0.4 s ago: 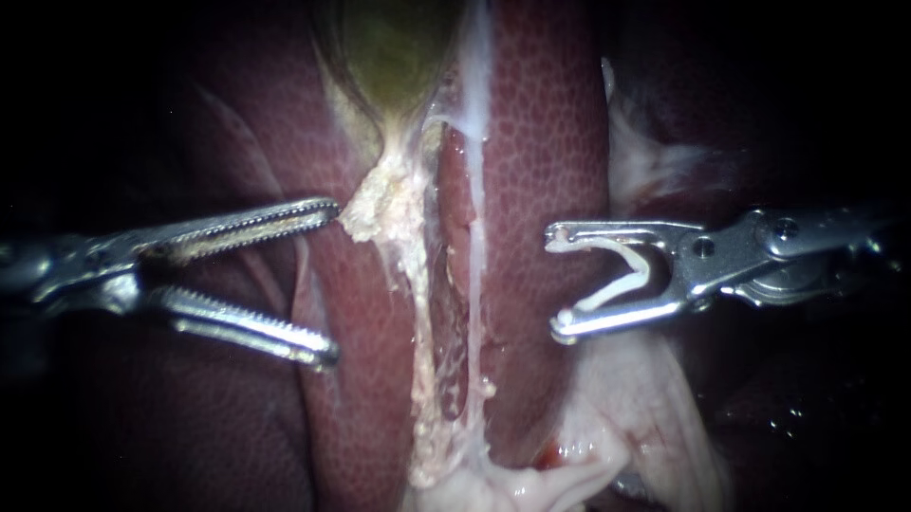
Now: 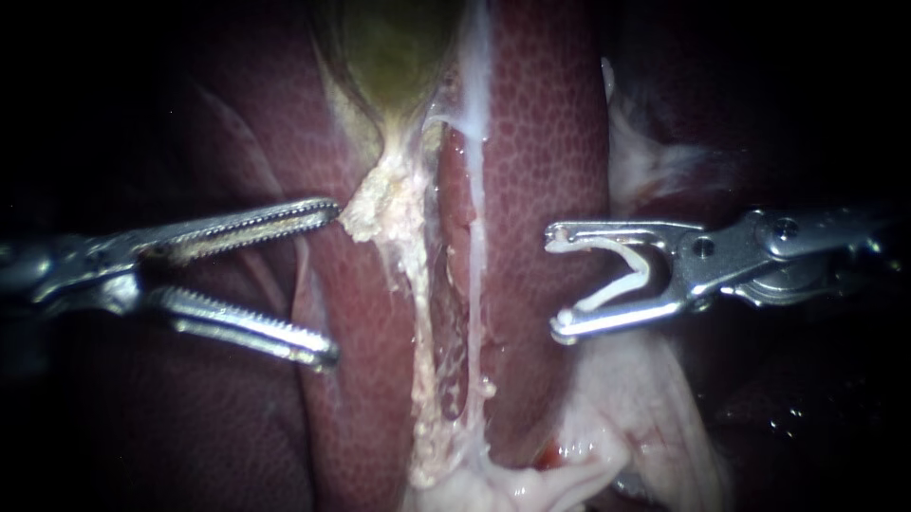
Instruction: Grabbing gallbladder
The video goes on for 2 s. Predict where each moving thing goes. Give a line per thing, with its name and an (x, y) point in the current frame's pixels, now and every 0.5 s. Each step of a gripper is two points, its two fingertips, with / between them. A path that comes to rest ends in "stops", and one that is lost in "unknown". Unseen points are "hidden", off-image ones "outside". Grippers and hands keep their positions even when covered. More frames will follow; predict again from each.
left gripper: (336, 209)/(335, 357) (344, 183)/(349, 321) (358, 192)/(361, 287) (372, 200)/(373, 252) (386, 208)/(386, 218)

